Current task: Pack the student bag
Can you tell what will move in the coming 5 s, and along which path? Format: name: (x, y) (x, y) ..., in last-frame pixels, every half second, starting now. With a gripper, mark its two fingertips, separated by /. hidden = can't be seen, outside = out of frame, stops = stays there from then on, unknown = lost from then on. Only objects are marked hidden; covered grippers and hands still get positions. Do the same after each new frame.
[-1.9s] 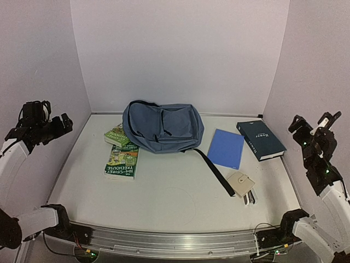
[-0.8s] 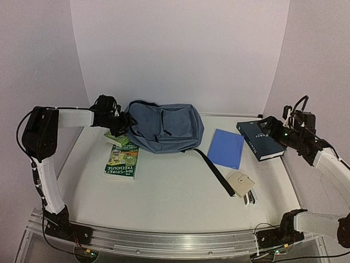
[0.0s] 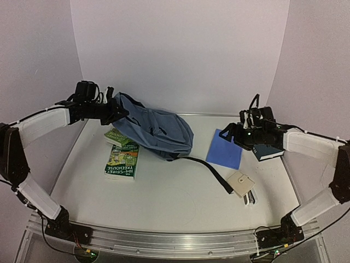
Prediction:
blue-gray backpack: (153, 128) (145, 148) (148, 150) (159, 153) (169, 157) (171, 157) (171, 157) (171, 157) (171, 157) (171, 157) (171, 154)
robot's left gripper: (128, 114)/(128, 114) (114, 144)/(115, 144) (113, 146)/(113, 146) (130, 152)/(130, 152) (124, 168)/(138, 164) (137, 153)/(152, 150) (151, 168)/(164, 168) (153, 174)/(163, 175) (155, 178)/(162, 180) (157, 182)/(157, 182) (148, 160)/(148, 161)
robot's right gripper: (221, 135)/(234, 142) (180, 157)/(191, 160) (191, 147)/(192, 147) (214, 140)/(214, 140) (209, 135)/(224, 138) (179, 161)/(191, 162) (175, 169)/(183, 171) (176, 171)/(178, 172) (177, 171)/(178, 171) (179, 171)/(179, 171) (186, 167)/(186, 167)

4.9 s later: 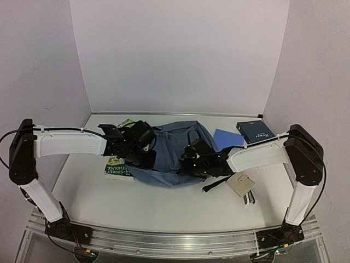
blue-gray backpack: (171, 155) (172, 154) (173, 153) (173, 153) (172, 153) (170, 156) (168, 160) (166, 163) (165, 165) (164, 168) (163, 170)
robot's left gripper: (150, 164)/(150, 164) (138, 147)/(138, 147) (143, 143)/(143, 143) (147, 142)/(147, 142) (147, 142)/(147, 142) (135, 134)/(135, 134) (125, 128)/(125, 128) (124, 136)/(124, 136) (123, 136)/(123, 136) (123, 139)/(123, 139) (126, 140)/(126, 140)
robot's right gripper: (185, 169)/(185, 169) (190, 167)/(190, 167) (184, 154)/(197, 156) (154, 157)/(168, 151) (151, 157)/(152, 156) (157, 162)/(157, 162) (164, 171)/(164, 171) (137, 159)/(161, 152) (127, 165)/(146, 159) (137, 164)/(137, 164) (145, 168)/(145, 167)

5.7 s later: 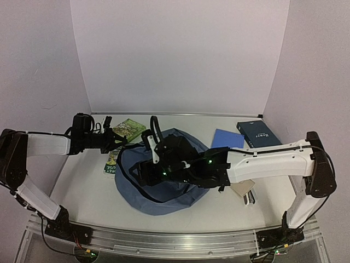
blue-gray backpack: (163, 172) (163, 172) (163, 172) (165, 175) (168, 176) (170, 178) (168, 182) (167, 185) (167, 184) (165, 175) (164, 157)
robot's left gripper: (126, 141)/(126, 141) (125, 140)/(126, 140) (125, 141)/(125, 141) (127, 142)/(128, 142) (137, 142)/(137, 142) (147, 140)/(147, 139) (139, 136)/(145, 130) (110, 148)/(123, 138) (114, 179)/(128, 169) (120, 167)/(121, 166) (120, 138)/(120, 138)
robot's right gripper: (131, 171)/(149, 165) (120, 172)/(136, 166) (128, 168)/(131, 167) (140, 164)/(140, 164) (140, 167)/(140, 167) (137, 167)/(137, 167) (145, 157)/(146, 157) (162, 143)/(162, 143) (168, 139)/(168, 140) (175, 128)/(175, 128) (196, 122)/(196, 122)

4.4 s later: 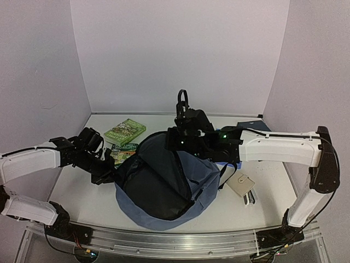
blue-gray backpack: (166, 180) (164, 162) (164, 158) (165, 159) (165, 159) (165, 155) (166, 152) (166, 150) (167, 153) (169, 155) (169, 155)
robot's left gripper: (120, 179)/(121, 179) (117, 136)/(117, 136) (117, 137)/(123, 136) (120, 155)/(135, 147) (129, 154)/(130, 153) (129, 148)/(129, 148) (127, 149)/(127, 148) (121, 146)/(122, 146) (112, 146)/(123, 138) (102, 138)/(109, 125) (107, 146)/(113, 133)
robot's right gripper: (170, 134)/(170, 134) (196, 116)/(196, 116) (193, 136)/(193, 136) (191, 135)/(191, 136) (195, 136)/(206, 139) (176, 146)/(196, 149) (182, 155)/(183, 155) (202, 149)/(203, 149) (198, 155)/(199, 155) stops

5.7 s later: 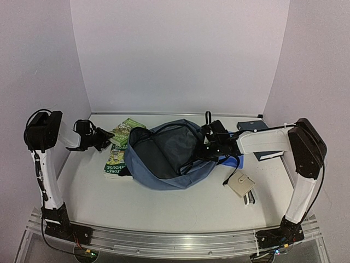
blue-gray backpack: (169, 155) (169, 155) (174, 152) (175, 149) (175, 148) (175, 147) (175, 147) (175, 152) stops
light green Treehouse book: (125, 132) (120, 123) (141, 117) (142, 140) (154, 147) (166, 140) (177, 141) (175, 147) stops
robot's left gripper: (112, 139)/(113, 135) (106, 123)/(107, 119) (119, 113)/(120, 110) (121, 142)/(123, 138) (135, 144)/(138, 141) (153, 137)/(155, 134) (165, 139)/(167, 136) (151, 137)/(160, 131) (107, 144)/(118, 134) (98, 173)/(111, 163) (104, 174)/(112, 167)
robot's right gripper: (196, 155)/(196, 155) (197, 154)/(197, 154) (198, 132)/(199, 132) (198, 123)/(198, 123) (188, 122)/(188, 122) (185, 121)/(185, 121) (182, 123)/(182, 123) (189, 130)/(189, 130) (192, 134)/(205, 140) (188, 132)/(205, 139) (188, 133)/(203, 139)

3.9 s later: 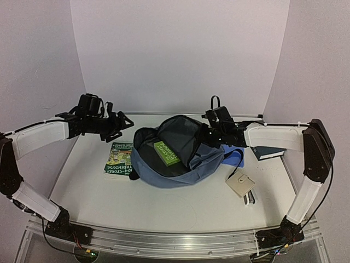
dark green 104-Storey Treehouse book: (121, 160) (121, 160) (122, 159) (122, 159) (120, 158) (113, 152) (112, 138) (120, 123) (140, 121) (128, 149) (123, 161)
robot's left gripper: (121, 134)/(133, 124) (99, 167)/(112, 157) (102, 175)/(112, 168) (107, 174)/(112, 169) (106, 165)/(108, 163) (98, 139)/(100, 137) (104, 116)/(104, 115) (116, 92)/(117, 91) (134, 86)/(134, 85) (131, 94)/(132, 91) (95, 166)/(107, 152)
robot's right gripper: (196, 135)/(202, 138) (190, 132)/(206, 139) (188, 133)/(204, 139) (189, 133)/(203, 139) (189, 133)/(203, 139) (192, 119)/(208, 127) (175, 114)/(189, 128) (154, 127)/(163, 146) (156, 119)/(158, 140) (158, 131)/(161, 152) (152, 141)/(165, 152)

